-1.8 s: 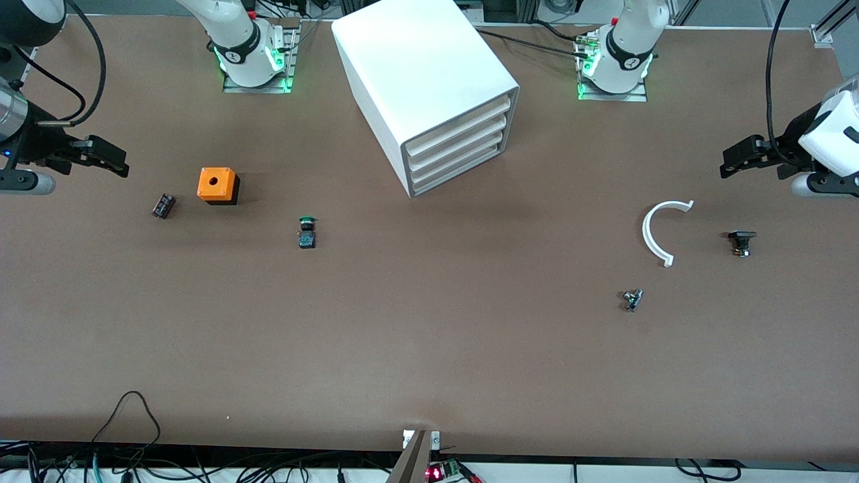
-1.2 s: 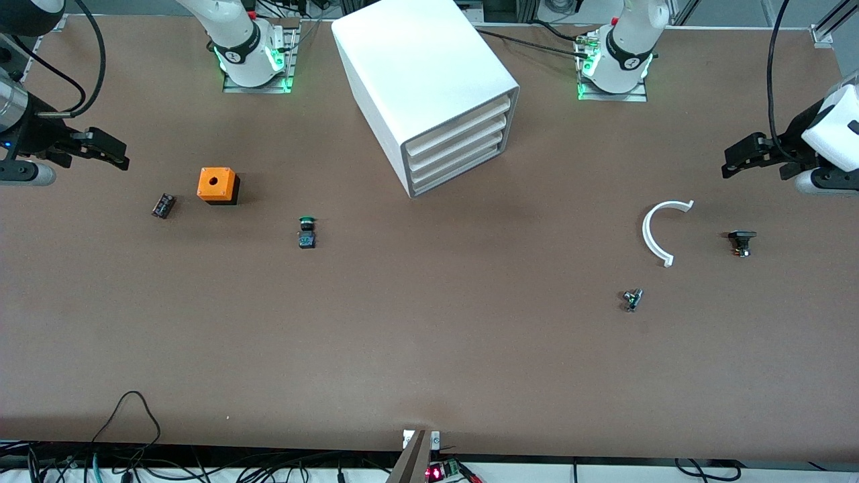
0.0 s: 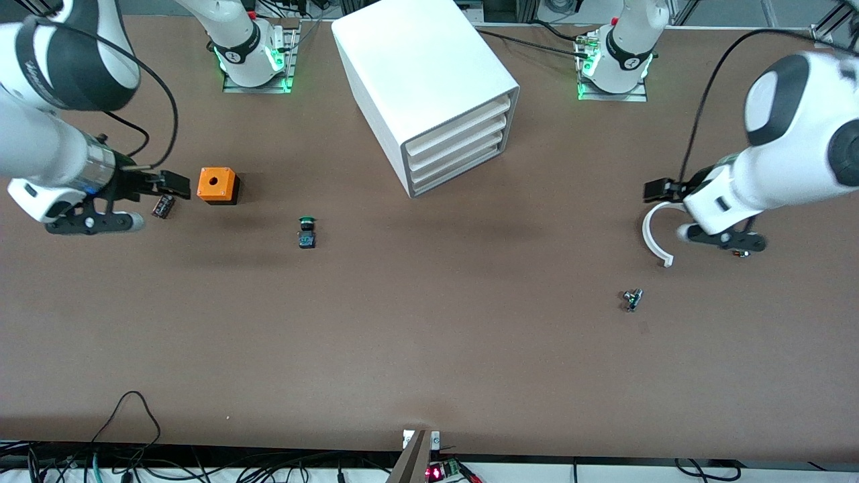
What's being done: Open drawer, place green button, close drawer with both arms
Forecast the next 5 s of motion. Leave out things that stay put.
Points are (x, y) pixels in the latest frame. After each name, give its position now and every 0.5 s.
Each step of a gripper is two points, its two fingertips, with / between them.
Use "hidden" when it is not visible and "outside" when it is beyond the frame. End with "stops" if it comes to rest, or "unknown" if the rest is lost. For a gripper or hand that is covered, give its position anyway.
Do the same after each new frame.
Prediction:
green push button: (307, 232) (307, 232) (307, 232) (307, 232) (307, 232) (307, 232) (307, 232) (307, 236) (310, 240) (356, 218) (403, 210)
white drawer: (436, 137) (436, 137) (436, 137) (436, 137) (436, 137) (445, 146) (468, 175) (476, 186) stops
robot's left gripper: (650, 196)/(695, 203) (554, 203)/(582, 213) (490, 182)/(508, 193) (468, 160)/(486, 170) (458, 147)/(472, 156) (464, 159)/(471, 163) (502, 210)/(507, 213) (526, 237)/(545, 245) (612, 236)/(648, 256) (701, 180)/(752, 203) (714, 170)/(768, 189)
robot's right gripper: (138, 196)/(185, 194) (191, 226)/(233, 221) (254, 246)/(292, 238) (276, 244)/(311, 237) (286, 242)/(320, 236) (287, 239)/(321, 235) (294, 239)/(316, 236) (298, 240)/(313, 238) (297, 255)/(312, 251) (338, 249)/(353, 239) (405, 227)/(413, 210)

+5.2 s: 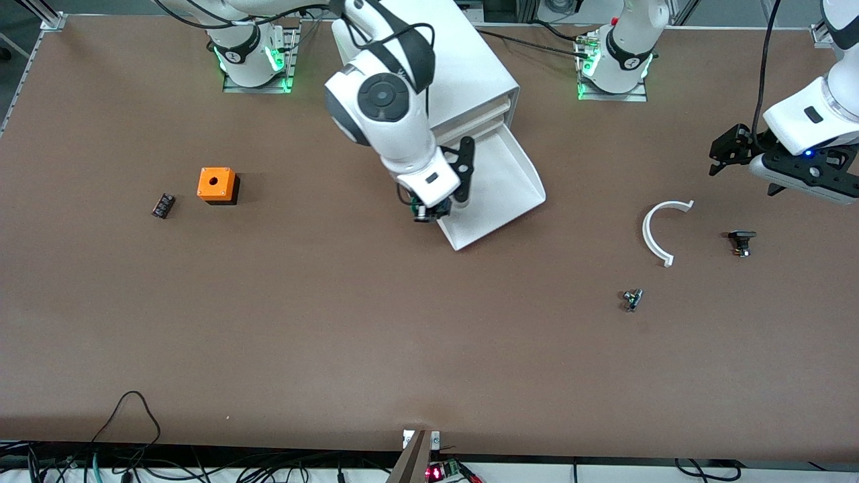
green push button: (424, 211) (467, 178) (469, 181) (470, 184) stops
robot's left gripper: (713, 172)/(767, 190) (715, 176)/(769, 194) (719, 180)/(773, 197) (720, 179)/(775, 197) (719, 179)/(774, 197) (719, 181)/(773, 199) (727, 190)/(781, 207) (667, 218)/(715, 228) (581, 253)/(619, 255) (542, 237)/(578, 239) (521, 236)/(556, 239)
robot's right gripper: (434, 217)/(437, 200) (478, 185)/(474, 170) (478, 184)/(472, 170) (479, 198)/(472, 176) (461, 222)/(462, 186) (345, 252)/(385, 226) (249, 239)/(301, 238) (97, 230)/(146, 244) (82, 221)/(132, 230) (72, 184)/(123, 190) (68, 173)/(119, 177)

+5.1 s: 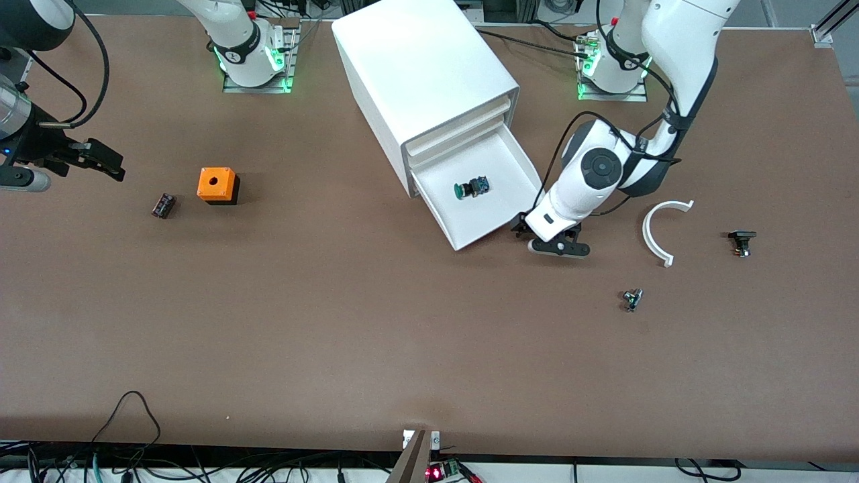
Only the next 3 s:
green push button: (471, 188) (465, 179) (450, 156) hidden hidden hidden hidden
white drawer: (476, 186) (469, 177) (452, 154) (437, 138) stops
robot's left gripper: (519, 234)/(553, 238) (501, 220)/(535, 225) (479, 197)/(513, 199) (463, 169)/(496, 172) (481, 200)/(516, 199) (597, 224)/(641, 226) (712, 177)/(767, 187)

